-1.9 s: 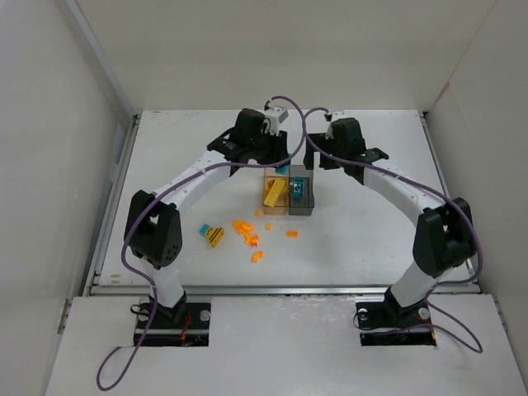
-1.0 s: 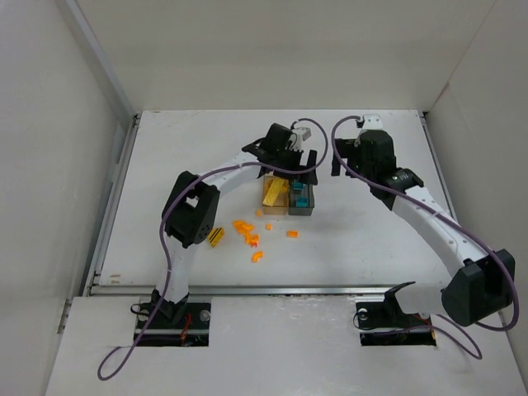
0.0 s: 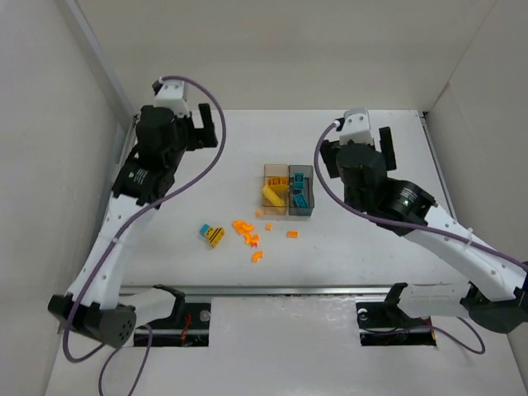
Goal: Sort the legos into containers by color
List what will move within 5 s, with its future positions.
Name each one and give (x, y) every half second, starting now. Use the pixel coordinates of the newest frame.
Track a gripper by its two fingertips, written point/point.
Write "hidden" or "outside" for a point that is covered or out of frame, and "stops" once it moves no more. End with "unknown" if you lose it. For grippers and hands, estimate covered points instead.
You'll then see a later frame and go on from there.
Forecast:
robot's left gripper: (177, 124)/(215, 123) (151, 180)/(186, 174) (163, 190)/(197, 187) (159, 190)/(194, 186) (158, 189)/(193, 186) (161, 190)/(194, 190) (162, 191)/(196, 192) (162, 190)/(197, 192) (163, 192)/(185, 191) (157, 194)/(179, 191) (156, 194)/(178, 190)
robot's right gripper: (341, 149)/(379, 142) (294, 247)/(321, 245) (276, 241)/(299, 241) (283, 233)/(297, 233) (285, 233)/(294, 233) (268, 184)/(278, 184) (274, 189)/(283, 188) (263, 197)/(285, 190) (244, 229)/(259, 219) (235, 230)/(250, 219) (233, 225)/(242, 218)

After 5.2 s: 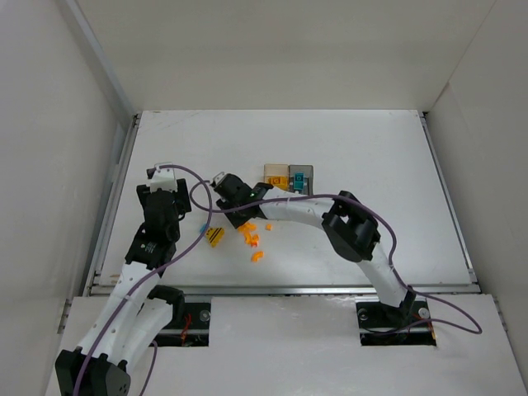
curved orange lego: (243, 228) (243, 226) (243, 229) (243, 229) hidden hidden hidden (276, 201) hidden hidden hidden
robot's right gripper: (234, 223)/(239, 219) (233, 220)/(235, 219) (242, 183)/(244, 182) (234, 228)/(248, 220) (237, 234)/(254, 228) (241, 230)/(251, 226) (236, 215)/(246, 212) (267, 187)/(278, 186) (264, 194)/(287, 192) (242, 225)/(257, 219) (241, 238)/(254, 232)

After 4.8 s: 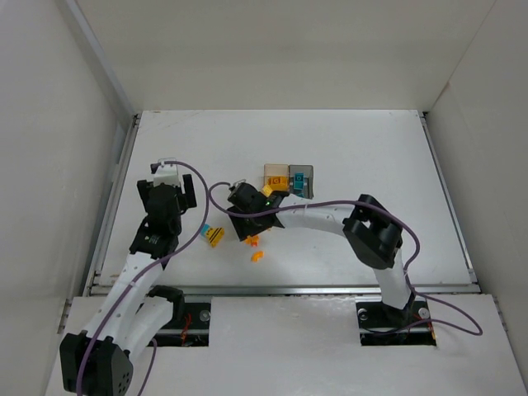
curved orange lego: (248, 238) hidden hidden hidden (280, 206) hidden hidden hidden hidden (279, 202) hidden
robot's left gripper: (156, 190)/(184, 187) (155, 191)/(183, 187) (153, 191)/(182, 187) (166, 190)/(194, 192) (203, 192)/(221, 207) (225, 179)/(237, 193) (213, 180)/(229, 191) (210, 180)/(226, 191) (196, 176)/(215, 183) (187, 177)/(210, 183) (186, 179)/(210, 184)
robot's right gripper: (240, 236)/(254, 229) (242, 240)/(245, 239) (248, 208)/(252, 207) (276, 183)/(280, 182) (268, 190)/(284, 187) (264, 219)/(274, 217) (264, 229)/(275, 228) (266, 224)/(269, 224) (264, 205)/(267, 205) (276, 193)/(281, 191) (264, 200)/(281, 194)

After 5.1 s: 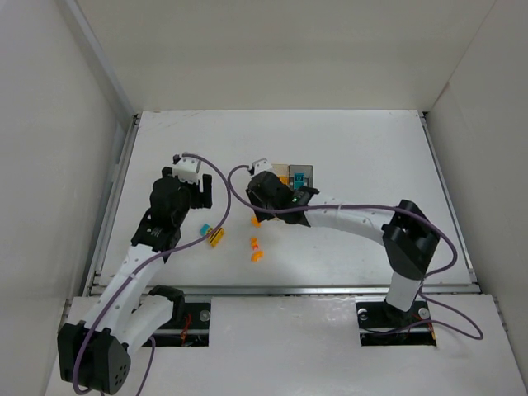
curved orange lego: (256, 221) hidden hidden hidden (278, 202) (278, 205) hidden hidden hidden hidden hidden
robot's right gripper: (258, 210)/(269, 205) (254, 232)/(265, 226) (249, 226)/(256, 222) (249, 225)/(253, 223) (252, 187)/(257, 186) (267, 200)/(283, 197) (255, 211)/(259, 210) (257, 225)/(263, 223) (250, 216)/(256, 215) (259, 220)/(265, 220) (256, 211)/(264, 211)

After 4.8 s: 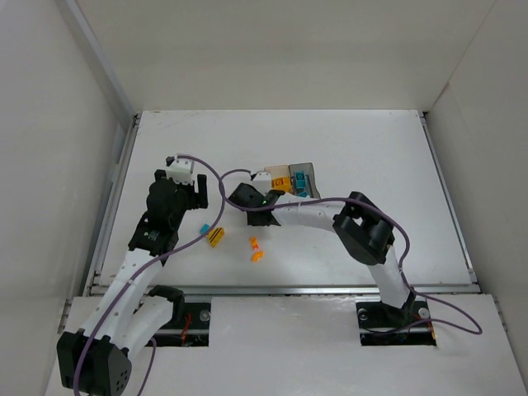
robot's right gripper: (256, 217)/(264, 217) (258, 207)/(260, 207) (257, 210)/(260, 210) (257, 213)/(259, 213) (269, 192)/(271, 191) (281, 197)/(283, 197) (269, 202)/(271, 203) (267, 197)/(279, 199) (241, 226)/(261, 215) (248, 247)/(260, 239) (252, 246)/(254, 245)

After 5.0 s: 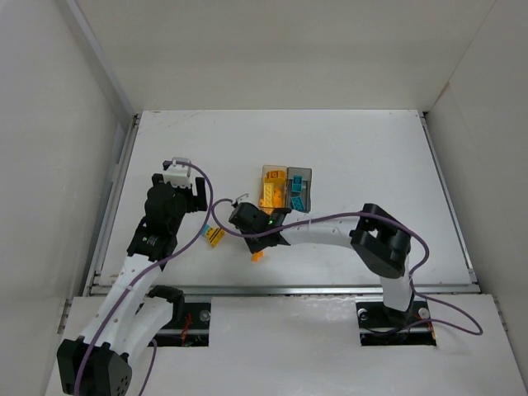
robot's right gripper: (252, 246)/(255, 244) (254, 200)/(257, 199) (274, 195)/(277, 195) (278, 206)/(283, 206) (268, 199)/(279, 197) (259, 210)/(267, 207) (261, 207)/(261, 207) (259, 202)/(259, 202) (254, 203)/(268, 203) (239, 194)/(266, 188) (243, 249)/(265, 235)

